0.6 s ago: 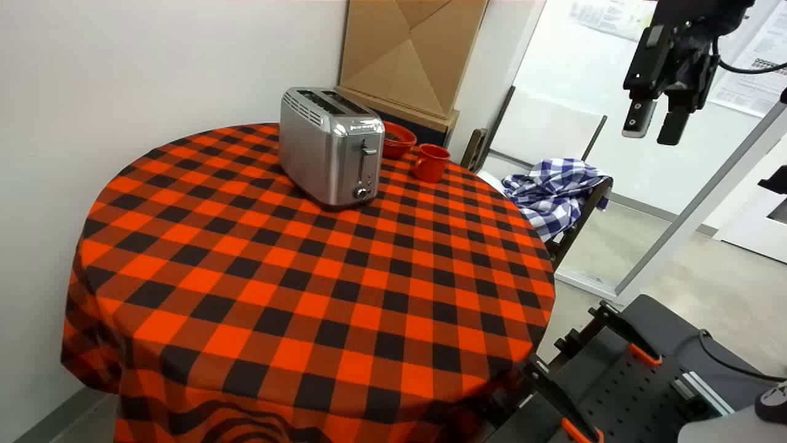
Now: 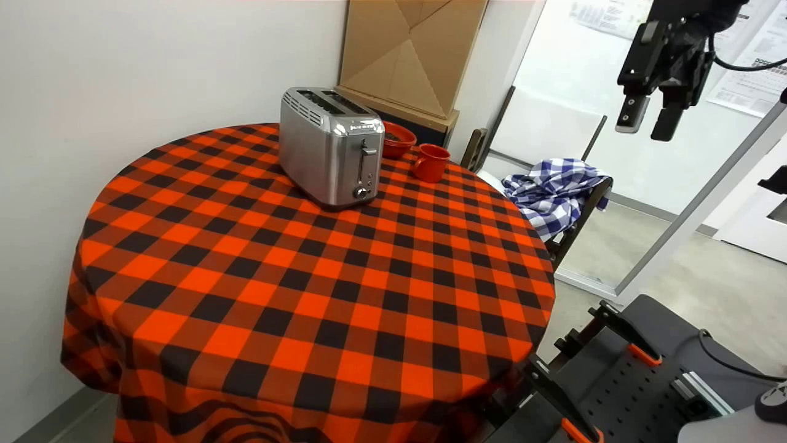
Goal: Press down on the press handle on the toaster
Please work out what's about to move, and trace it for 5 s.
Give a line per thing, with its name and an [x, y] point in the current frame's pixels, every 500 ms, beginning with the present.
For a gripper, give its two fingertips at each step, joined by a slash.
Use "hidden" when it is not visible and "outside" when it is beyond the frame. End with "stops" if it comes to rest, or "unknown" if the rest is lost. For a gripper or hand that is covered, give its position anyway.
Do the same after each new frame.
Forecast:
toaster press handle: [369, 151] [369, 151] [369, 151] [369, 151] [369, 151] [367, 149] [364, 161] [362, 177] stops
gripper: [658, 139]/[625, 134] [569, 86]/[530, 80] [489, 85]/[463, 86] [421, 105]/[418, 105] [384, 124]/[382, 124] [368, 134]/[367, 135] [362, 157]/[361, 157] [360, 175]/[360, 175] [368, 176]/[362, 178] [421, 150]/[397, 159] [488, 160]/[459, 166]

